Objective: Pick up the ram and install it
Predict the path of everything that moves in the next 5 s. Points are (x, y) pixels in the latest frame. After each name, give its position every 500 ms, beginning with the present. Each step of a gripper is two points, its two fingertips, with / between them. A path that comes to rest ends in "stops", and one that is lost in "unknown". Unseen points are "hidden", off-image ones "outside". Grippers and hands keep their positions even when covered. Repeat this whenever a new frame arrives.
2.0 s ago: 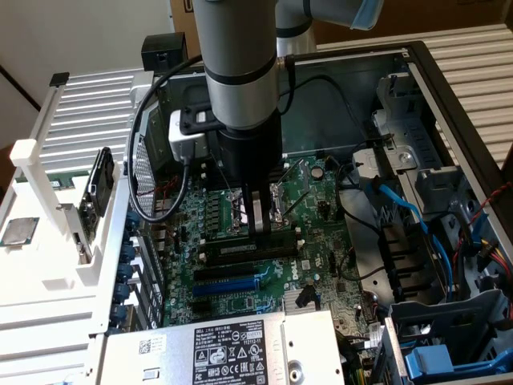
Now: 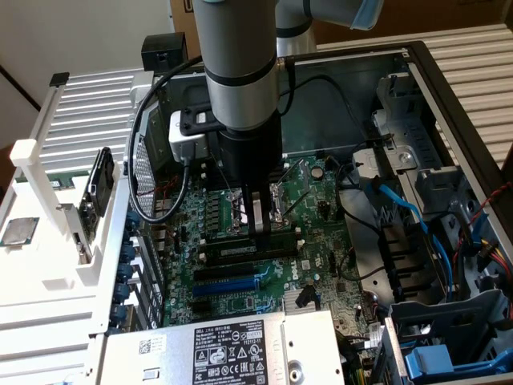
black robot gripper: (262, 246)/(261, 241) (261, 245)/(260, 239) (261, 244)/(260, 237) (260, 244)/(259, 234) (259, 243)/(258, 232) (259, 242)/(257, 231) (259, 242)/(257, 231) (258, 241)/(257, 232) (257, 240)/(257, 234) stops

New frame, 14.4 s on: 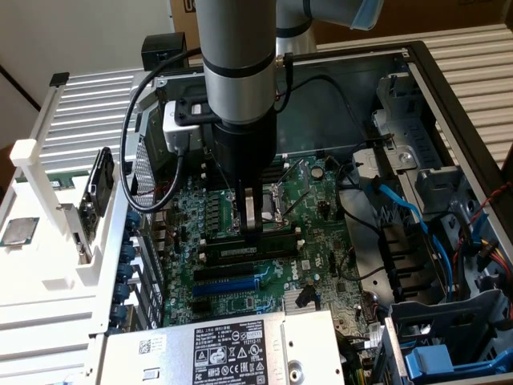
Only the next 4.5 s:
black robot gripper: (252, 241)/(252, 237) (252, 241)/(252, 237) (252, 242)/(252, 238) (252, 242)/(252, 238) (252, 243)/(252, 239) (252, 240)/(251, 236) (252, 234)/(251, 230) (251, 229)/(250, 225) (251, 223)/(250, 219) (250, 217)/(249, 213)

